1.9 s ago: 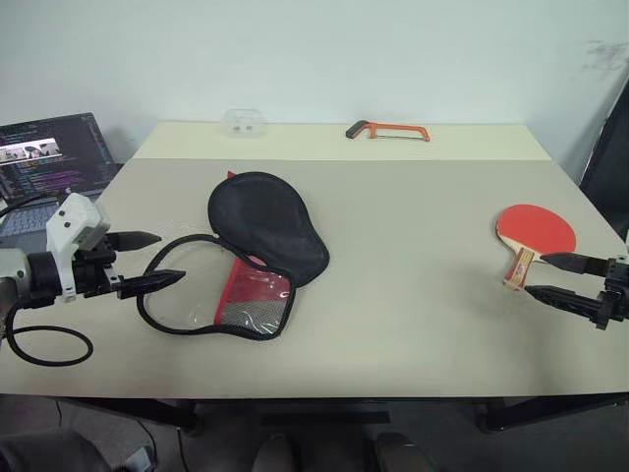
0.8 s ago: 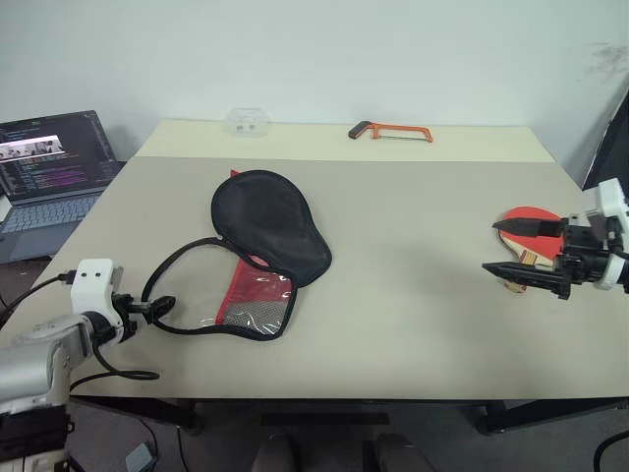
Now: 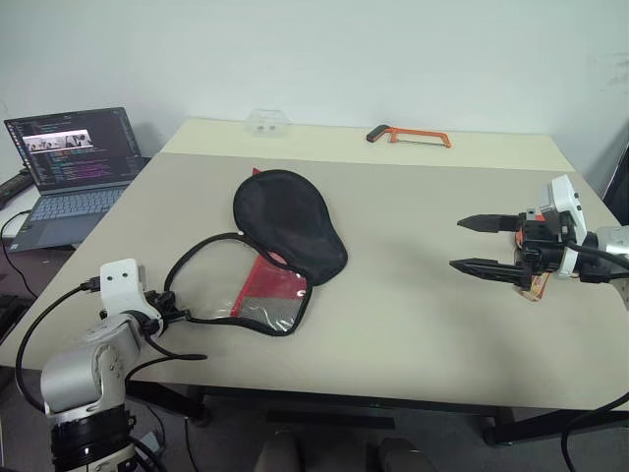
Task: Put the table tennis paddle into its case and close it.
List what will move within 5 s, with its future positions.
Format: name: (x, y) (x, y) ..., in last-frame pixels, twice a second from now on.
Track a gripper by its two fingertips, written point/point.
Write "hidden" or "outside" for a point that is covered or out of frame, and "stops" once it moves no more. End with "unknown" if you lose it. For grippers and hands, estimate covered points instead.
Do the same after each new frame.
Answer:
black and red paddle case: (260, 254) (310, 259) (324, 249) (352, 238) (378, 238) (384, 226) (384, 229) (380, 226) (376, 229) stops
white and blue plush keychain: hidden (293, 223) (304, 218) (311, 217) (315, 217) stops
left gripper: (173, 294)/(165, 294) (225, 231)/(219, 230) (245, 211)/(239, 209) (282, 188)/(277, 187) (310, 184)/(304, 182) (322, 164)/(316, 162) (327, 169)/(321, 164) (325, 168)/(316, 162) (311, 186)/(297, 176) (304, 236)/(288, 227) (334, 262)/(315, 253)
right gripper: (449, 263)/(457, 223) (448, 261)/(457, 221) (450, 258)/(461, 219) (449, 253)/(460, 214) (448, 252)/(460, 212) (447, 248)/(459, 209) (446, 249)/(459, 210) (447, 251)/(461, 213) (446, 248)/(460, 210) (443, 250)/(457, 212) (442, 252)/(455, 214)

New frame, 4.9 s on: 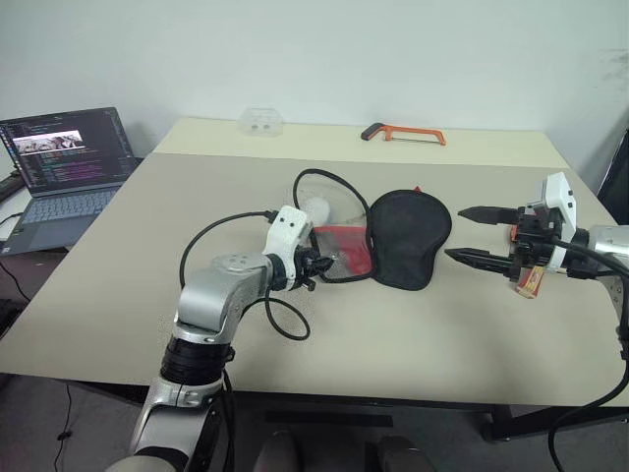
black and red paddle case: (374, 230) (374, 230) (374, 230) (374, 230) (378, 226) (384, 218) (382, 213) (385, 214) (391, 214) (377, 204) (367, 200)
left gripper: (334, 261)/(316, 252) (332, 269)/(312, 260) (335, 272)/(307, 261) (340, 268)/(309, 257) (343, 253)/(322, 246) (345, 236)/(335, 233) (337, 232)/(329, 229) (344, 232)/(336, 229) (358, 234)/(349, 231) (349, 227)/(341, 226) (345, 225)/(337, 224)
right gripper: (444, 251)/(457, 213) (434, 255)/(447, 218) (429, 257)/(443, 219) (430, 256)/(444, 218) (430, 256)/(444, 218) (430, 257)/(444, 219) (430, 257)/(444, 220) (429, 259)/(442, 222) (428, 260)/(442, 223) (430, 262)/(443, 225) (432, 265)/(445, 227)

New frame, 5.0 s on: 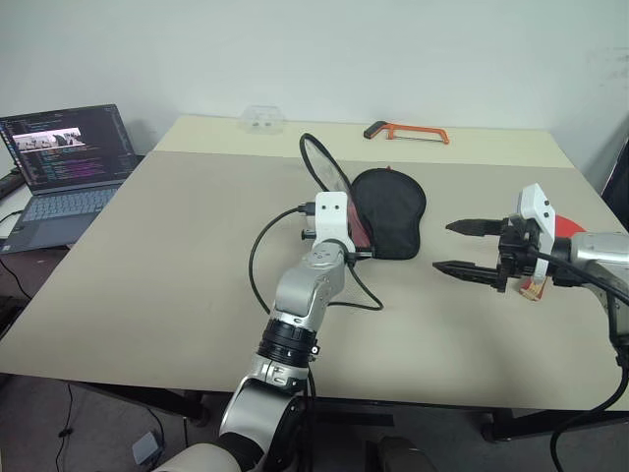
black and red paddle case: (367, 200) (371, 208) (374, 214) (376, 218) (375, 219) (372, 218) stops
red table tennis paddle: (551, 248) (551, 248) (551, 248) (551, 248) (550, 247) (547, 244) (542, 242) (499, 176) (439, 150) (394, 192) (392, 200)
white and blue plush keychain: hidden (324, 213) (324, 213) (323, 213) (321, 213) (318, 211) (314, 210) (310, 209) (311, 209) stops
left gripper: (345, 225)/(337, 224) (355, 233)/(346, 231) (373, 242)/(355, 236) (389, 269)/(357, 246) (365, 276)/(338, 238) (349, 274)/(330, 235) (345, 275)/(325, 238) (338, 270)/(316, 234) (333, 268)/(310, 233) (331, 273)/(307, 239) (328, 277)/(305, 242)
right gripper: (432, 265)/(445, 227) (435, 268)/(447, 230) (435, 269)/(448, 232) (455, 249)/(480, 224) (518, 227)/(549, 209) (528, 249)/(558, 238) (520, 260)/(539, 259) (490, 208)/(504, 206) (444, 186)/(457, 182) (407, 218)/(419, 213) (407, 225)/(419, 220)

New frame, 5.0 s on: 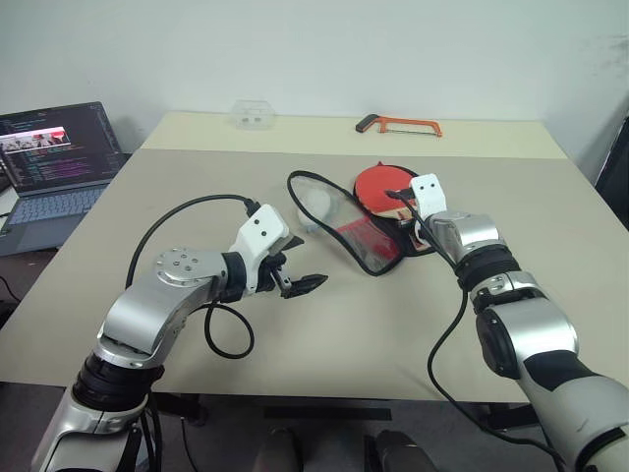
black and red paddle case: (368, 216) (368, 216) (368, 216) (370, 217) (372, 215) (396, 201) (405, 198) (406, 205) (406, 209) (394, 208) (388, 209)
red table tennis paddle: (392, 200) (394, 201) (395, 202) (398, 204) (396, 204) (402, 205) (404, 206) (405, 206) (404, 206) (393, 205) (388, 206)
left gripper: (328, 277)/(305, 242) (328, 277)/(304, 243) (326, 277)/(302, 242) (323, 269)/(301, 240) (338, 243)/(327, 230) (391, 191)/(378, 179) (387, 200)/(371, 182) (344, 249)/(325, 220) (312, 289)/(290, 251) (317, 293)/(295, 256) (326, 298)/(304, 259)
right gripper: (407, 225)/(419, 220) (405, 227)/(424, 219) (404, 223)/(431, 211) (422, 229)/(449, 209) (445, 260)/(462, 229) (446, 258)/(468, 225) (447, 246)/(467, 226) (447, 227)/(460, 230) (445, 214)/(452, 234) (428, 216)/(433, 237) (415, 220)/(421, 241)

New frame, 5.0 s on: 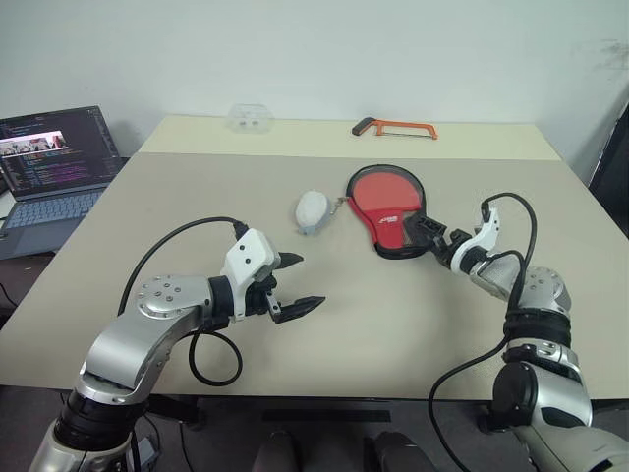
black and red paddle case: (388, 209) (385, 209) (379, 209) (375, 208) (372, 214) (359, 256) (355, 281) (355, 300) (355, 319) (361, 320) (362, 321)
red table tennis paddle: (388, 206) (385, 206) (379, 206) (375, 206) (372, 211) (359, 250) (355, 274) (355, 292) (355, 310) (361, 311) (362, 312)
white and blue plush keychain: (313, 211) (311, 212) (308, 212) (307, 212) (307, 212) (304, 213) (303, 218) (303, 224) (304, 230) (313, 229) (315, 228)
left gripper: (326, 298)/(304, 259) (327, 297)/(304, 257) (329, 296)/(308, 257) (332, 297)/(311, 258) (332, 299)/(311, 259) (326, 304)/(306, 264) (323, 305)/(304, 265) (322, 306)/(304, 265) (321, 307)/(304, 265) (319, 268)/(299, 232) (320, 239)/(302, 206)
right gripper: (415, 220)/(421, 241) (412, 223)/(417, 242) (397, 222)/(403, 241) (388, 230)/(393, 241) (385, 243)/(388, 249) (376, 292)/(378, 298) (375, 320)/(377, 326) (376, 341)/(378, 347) (377, 361)/(379, 368) (361, 316)/(378, 303) (337, 288)/(364, 260)

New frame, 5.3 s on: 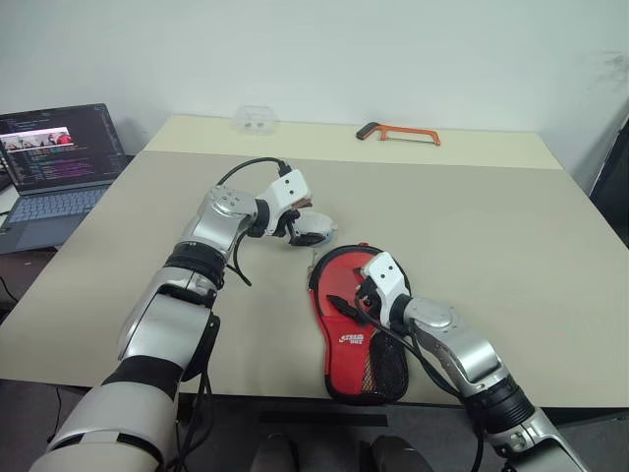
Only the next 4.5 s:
white and blue plush keychain: (313, 228) (313, 226) (337, 220) (364, 211) (392, 203) (397, 217) (400, 233) stops
left gripper: (325, 238)/(313, 204) (317, 249)/(314, 213) (342, 239)/(338, 210) (368, 229)/(364, 203) (395, 220)/(390, 196) (400, 238)/(394, 205) (402, 259)/(395, 214) (342, 251)/(335, 214) (331, 282)/(315, 247) (352, 301)/(328, 270)
right gripper: (326, 296)/(355, 270) (323, 294)/(351, 269) (324, 297)/(351, 272) (324, 301)/(350, 276) (323, 305)/(349, 279) (320, 306)/(346, 279) (316, 307)/(343, 279) (335, 313)/(358, 281) (362, 262)/(385, 230) (373, 225)/(397, 202)

